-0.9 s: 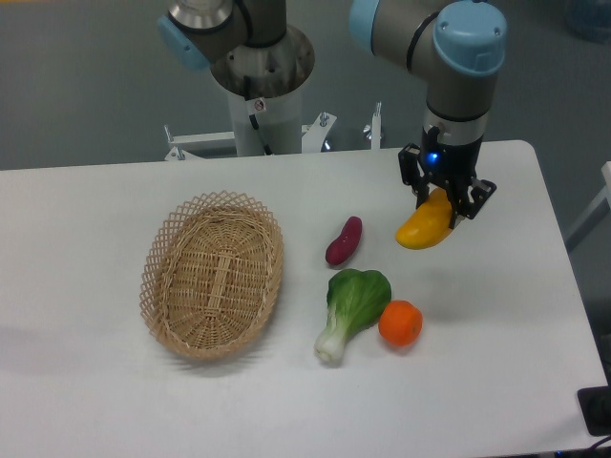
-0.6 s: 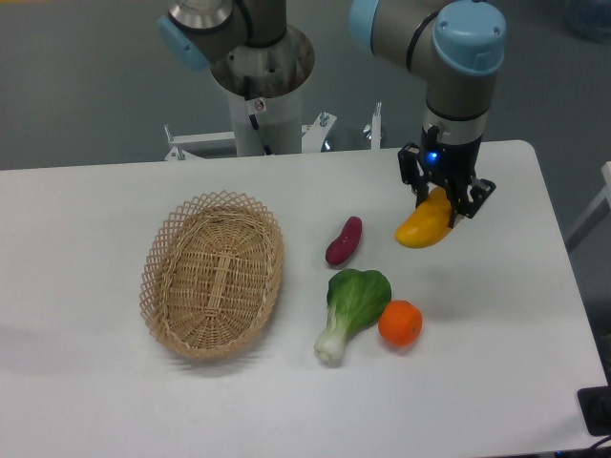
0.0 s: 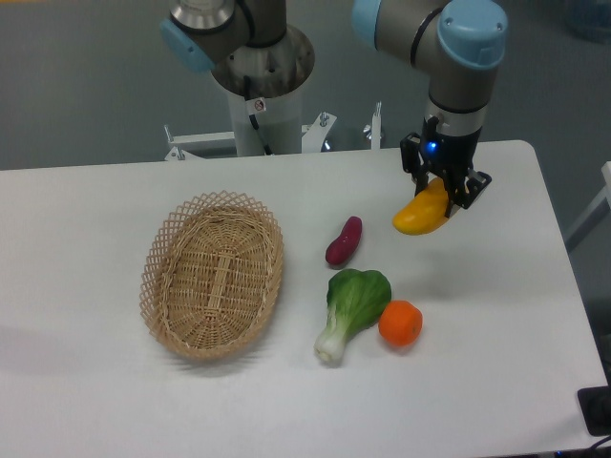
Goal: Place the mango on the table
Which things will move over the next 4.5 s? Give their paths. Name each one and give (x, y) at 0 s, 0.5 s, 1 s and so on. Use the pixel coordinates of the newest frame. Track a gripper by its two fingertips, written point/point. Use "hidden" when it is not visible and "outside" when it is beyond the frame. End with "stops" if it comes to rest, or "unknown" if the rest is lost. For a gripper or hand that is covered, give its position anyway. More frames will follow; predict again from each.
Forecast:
yellow mango: (424, 207) (429, 195) (448, 219) (440, 239) (432, 240) (426, 244) (429, 245) stops
gripper: (448, 213)/(421, 196) (450, 201)/(426, 183) (472, 224)/(450, 205) (462, 247)/(440, 229) (453, 247)/(431, 229) (449, 247)/(425, 226) (460, 249)/(424, 219) (497, 236)/(455, 209) (546, 173)/(496, 147) (567, 145)/(518, 117)

